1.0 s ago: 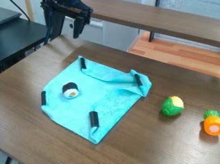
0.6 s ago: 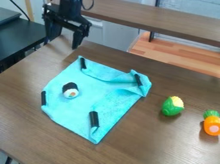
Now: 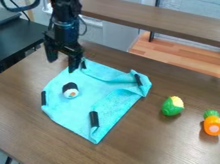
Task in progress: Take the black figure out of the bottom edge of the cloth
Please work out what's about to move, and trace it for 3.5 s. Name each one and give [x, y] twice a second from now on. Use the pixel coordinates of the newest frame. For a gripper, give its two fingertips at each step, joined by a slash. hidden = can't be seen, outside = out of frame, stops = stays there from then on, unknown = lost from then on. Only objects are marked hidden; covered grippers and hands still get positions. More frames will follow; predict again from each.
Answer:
black and white toy sushi roll: [70, 90] [70, 90] [70, 90] [71, 90] [64, 87] [50, 80] [36, 74] [24, 68]
black robot gripper: [51, 62]/[70, 73] [53, 70]/[70, 81] [54, 80]/[71, 91] [57, 86]/[73, 96] [53, 88]/[67, 95] [39, 82]/[52, 87] [24, 75]/[38, 80] [13, 71]/[26, 74]

